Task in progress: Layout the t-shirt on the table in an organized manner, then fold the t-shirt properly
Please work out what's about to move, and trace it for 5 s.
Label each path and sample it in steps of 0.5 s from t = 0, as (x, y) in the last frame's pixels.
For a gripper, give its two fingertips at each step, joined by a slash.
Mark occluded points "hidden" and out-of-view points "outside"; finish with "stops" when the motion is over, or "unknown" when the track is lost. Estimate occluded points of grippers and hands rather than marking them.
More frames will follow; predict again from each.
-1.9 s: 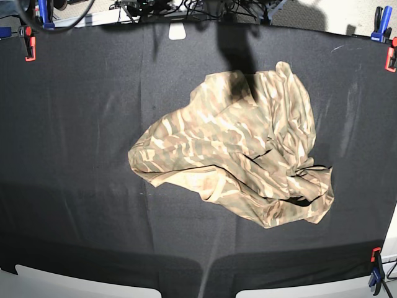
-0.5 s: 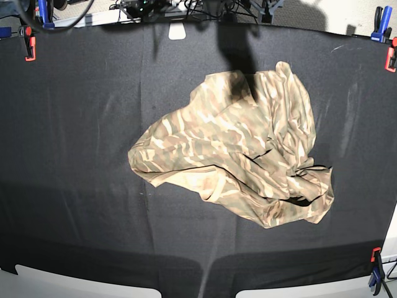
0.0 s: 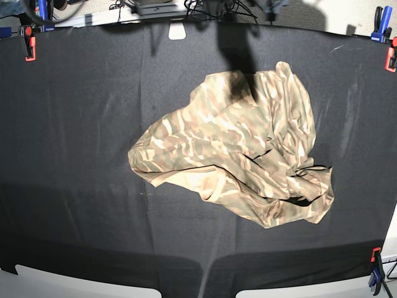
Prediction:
robot's left gripper: (274, 5)/(261, 3) outside outside outside outside (292, 16)/(274, 11) (293, 39)/(275, 33) (299, 112)/(280, 106) (312, 119)/(293, 113) (319, 119)/(300, 113) (319, 119)/(300, 113)
robot's right gripper: outside outside outside outside outside outside (174, 31)/(162, 41) (191, 106)/(180, 119) (214, 92)/(211, 109) (222, 103)/(221, 120) (229, 101)/(229, 118)

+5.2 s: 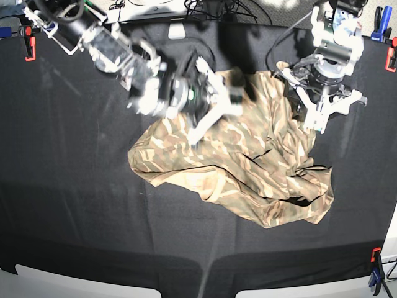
camouflage t-shirt: (242, 150) (242, 150) (242, 150) (242, 150) (242, 150) (242, 150) (243, 151) (243, 151) (238, 150) (226, 145) (226, 145)
robot's left gripper: (319, 119)/(300, 113) (319, 119)/(300, 113) (319, 119)/(300, 113) (319, 119)/(300, 113) (319, 119)/(300, 113) (319, 119)/(300, 113) (319, 119)/(300, 113) (319, 119)/(300, 113) (319, 119)/(300, 113) (308, 101)/(289, 95) (316, 72)/(298, 69)
robot's right gripper: (222, 93)/(222, 97) (223, 105)/(223, 105) (226, 84)/(224, 108) (225, 64)/(229, 85) (230, 79)/(233, 93) (224, 79)/(226, 90) (245, 85)/(245, 86) (206, 86)/(206, 86) (126, 136)/(126, 136) (59, 120)/(58, 121) (58, 123)/(58, 123)

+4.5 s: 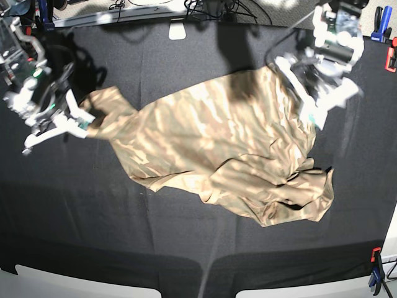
camouflage t-shirt: (226, 145) (226, 145) (225, 144) (225, 144) (225, 145) (225, 145) (226, 145) (226, 145) (208, 140) (193, 135) (192, 129)
robot's left gripper: (308, 101)/(289, 95) (316, 72)/(298, 69) (307, 89)/(290, 79) (305, 76)/(290, 65) (307, 89)/(290, 80) (305, 81)/(294, 75) (312, 90)/(311, 89) (362, 94)/(361, 93) (364, 84)/(363, 83) (328, 71)/(328, 71) (329, 62)/(326, 60)
robot's right gripper: (59, 120)/(58, 121) (58, 123)/(58, 123) (58, 123)/(58, 124) (59, 123)/(58, 124) (59, 123)/(59, 124) (59, 123)/(59, 124) (59, 123)/(59, 124) (58, 123)/(58, 123) (49, 109)/(49, 109) (5, 118)/(5, 118) (14, 103)/(11, 115)

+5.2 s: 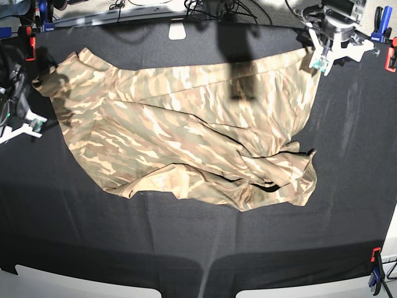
camouflage t-shirt: (191, 126) (191, 126) (191, 126) (191, 126) (191, 126) (191, 126) (189, 129) (178, 139) (161, 140) stops
robot's left gripper: (340, 60)/(321, 51) (360, 90)/(340, 83) (344, 146)/(321, 142) (341, 153)/(321, 149) (342, 159)/(323, 156) (342, 159)/(323, 156) (342, 159)/(323, 156) (342, 159)/(323, 156) (312, 152)/(294, 147) (290, 156)/(271, 148) (262, 183)/(246, 168)
robot's right gripper: (12, 105)/(8, 121) (8, 175)/outside (131, 196)/(118, 208) (170, 179)/(160, 188) (191, 155)/(185, 166) (185, 164)/(181, 173) (179, 191)/(179, 193) (78, 242)/(77, 243) (7, 217)/(6, 218) (7, 212)/(6, 213) (10, 213)/(9, 213)

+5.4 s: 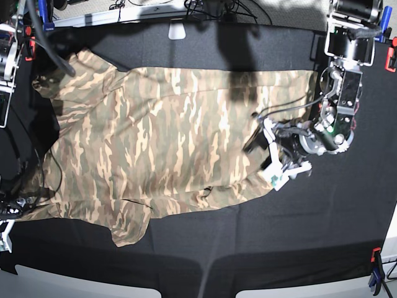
camouflage t-shirt: (159, 139) (159, 139) (155, 132) (150, 124) (148, 121) stops
robot's left gripper: (259, 164)/(246, 151) (253, 162)/(250, 159) (232, 105)/(232, 105) (216, 57)/(216, 57) (221, 70)/(207, 49) (216, 87)/(200, 66) (281, 170)/(258, 158) (285, 153)/(267, 149) (252, 134)/(236, 125) (249, 132)/(233, 123) (242, 127)/(242, 127)
robot's right gripper: (11, 213)/(10, 213) (13, 213)/(12, 213) (10, 202)/(9, 203) outside outside (6, 196)/outside (37, 223)/(23, 226) (45, 223)/(31, 225) (45, 222)/(31, 224) (51, 224)/(37, 225) (71, 231)/(56, 233)

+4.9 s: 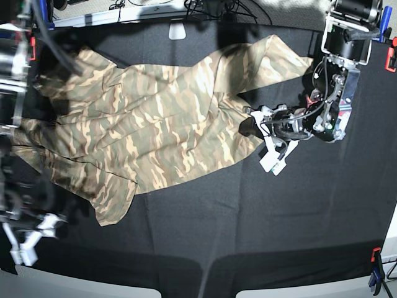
camouflage t-shirt: (148, 119) (148, 119) (148, 119) (148, 119) (148, 119) (149, 121) (152, 129) (166, 152) (171, 157) (174, 161) (176, 161)
robot's left gripper: (242, 127)/(242, 127) (242, 127)/(242, 127) (242, 127)/(242, 127) (242, 127)/(242, 127) (242, 127)/(242, 127) (242, 127)/(242, 127) (252, 176)/(252, 176) (274, 229)/(274, 228) (288, 239)/(287, 239) (283, 251)/(283, 251) (287, 251)/(287, 251)
robot's right gripper: (66, 230)/(52, 232) (109, 191)/(97, 199) (115, 173)/(106, 185) (118, 172)/(110, 183) (107, 171)/(102, 177) (97, 182)/(97, 182) (78, 228)/(78, 228) (70, 275)/(69, 275) (74, 272)/(74, 272) (78, 295)/(78, 295) outside

